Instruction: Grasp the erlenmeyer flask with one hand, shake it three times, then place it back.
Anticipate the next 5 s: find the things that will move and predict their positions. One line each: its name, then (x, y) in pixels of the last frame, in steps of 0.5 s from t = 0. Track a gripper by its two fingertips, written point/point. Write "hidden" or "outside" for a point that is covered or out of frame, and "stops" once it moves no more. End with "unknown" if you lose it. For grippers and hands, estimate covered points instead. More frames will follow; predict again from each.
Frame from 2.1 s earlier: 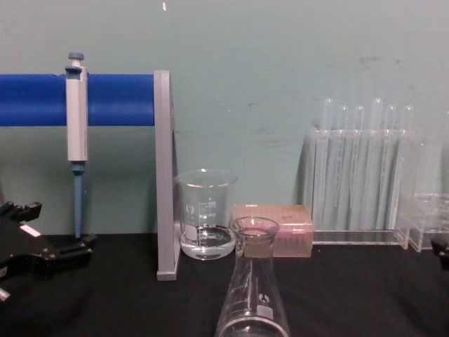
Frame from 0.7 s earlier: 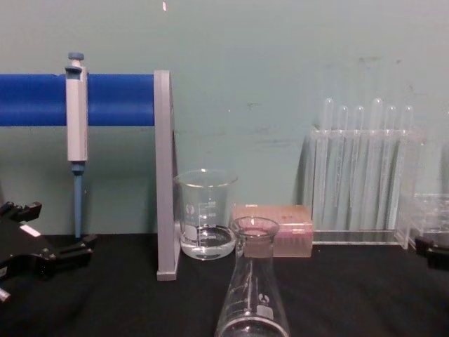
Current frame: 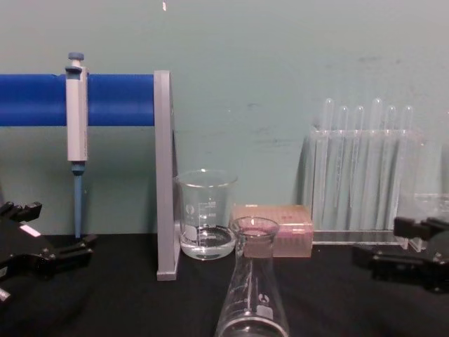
glass erlenmeyer flask: (253, 297) (253, 297) (253, 297) (253, 297) (253, 297) (253, 297) (253, 297) (254, 296) (257, 276) (262, 244) (277, 188)
robot's right gripper: (357, 250)/(398, 223) (296, 275)/(335, 241) (251, 275)/(292, 240) (228, 267)/(270, 234) (218, 258)/(262, 227) (214, 261)/(258, 229) (216, 260)/(257, 230) (225, 251)/(248, 235) (228, 247)/(248, 234) (239, 185)/(260, 174) (258, 127)/(279, 118)

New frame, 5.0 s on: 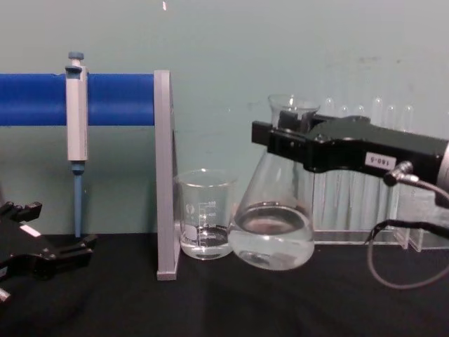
glass erlenmeyer flask: (277, 188) (284, 187) (287, 192) (281, 197) (257, 208) (216, 230) (190, 246) (194, 241) (241, 207) (298, 186) (329, 182)
robot's right gripper: (258, 127)/(279, 118) (264, 125)/(286, 117) (267, 131)/(289, 123) (264, 135)/(286, 126) (239, 141)/(260, 132) (188, 160)/(210, 148) (151, 174)/(174, 159) (150, 174)/(173, 158) (220, 141)/(242, 131) (280, 127)/(302, 120) (313, 125)/(336, 118)

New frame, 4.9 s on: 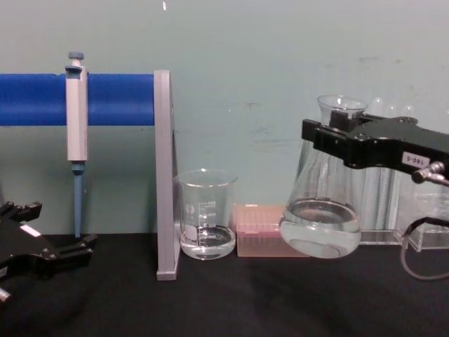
glass erlenmeyer flask: (326, 183) (321, 184) (279, 199) (222, 225) (196, 249) (218, 227) (276, 204) (326, 188) (354, 186) (344, 189) (309, 195)
robot's right gripper: (309, 125)/(332, 117) (310, 124)/(333, 117) (255, 136)/(278, 127) (195, 157)/(218, 144) (163, 177)/(186, 160) (189, 160)/(211, 146) (260, 135)/(282, 126) (311, 129)/(334, 122) (342, 131)/(365, 124) (334, 132)/(357, 125) (283, 137)/(305, 129)

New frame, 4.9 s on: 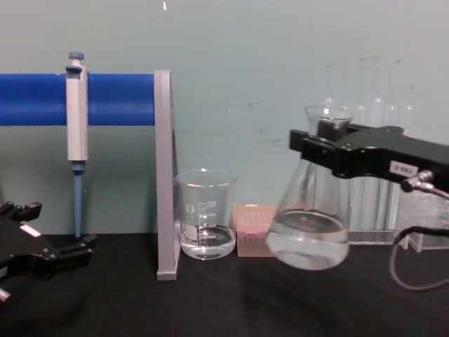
glass erlenmeyer flask: (314, 193) (289, 201) (274, 212) (272, 231) (272, 249) (274, 267) (275, 277) (276, 282) (276, 285) (276, 286) (278, 290)
robot's right gripper: (297, 135)/(319, 127) (256, 142)/(278, 133) (253, 147)/(276, 139) (250, 170)/(272, 160) (248, 192)/(269, 183) (249, 212)/(271, 202) (250, 223)/(271, 212) (250, 229)/(271, 218) (250, 232)/(271, 221) (250, 234)/(271, 223) (244, 236)/(275, 219)

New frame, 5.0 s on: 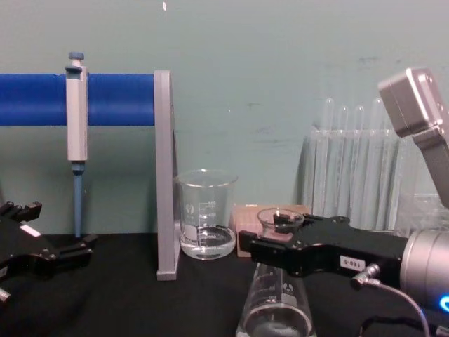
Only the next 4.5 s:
robot's right gripper: (244, 236)/(275, 219) (237, 241)/(284, 216) (238, 243)/(285, 218) (262, 256)/(307, 231) (304, 251)/(348, 227) (338, 210)/(386, 193) (347, 185)/(400, 173) (343, 240)/(395, 226) (346, 264)/(398, 249) (346, 264)/(397, 250)

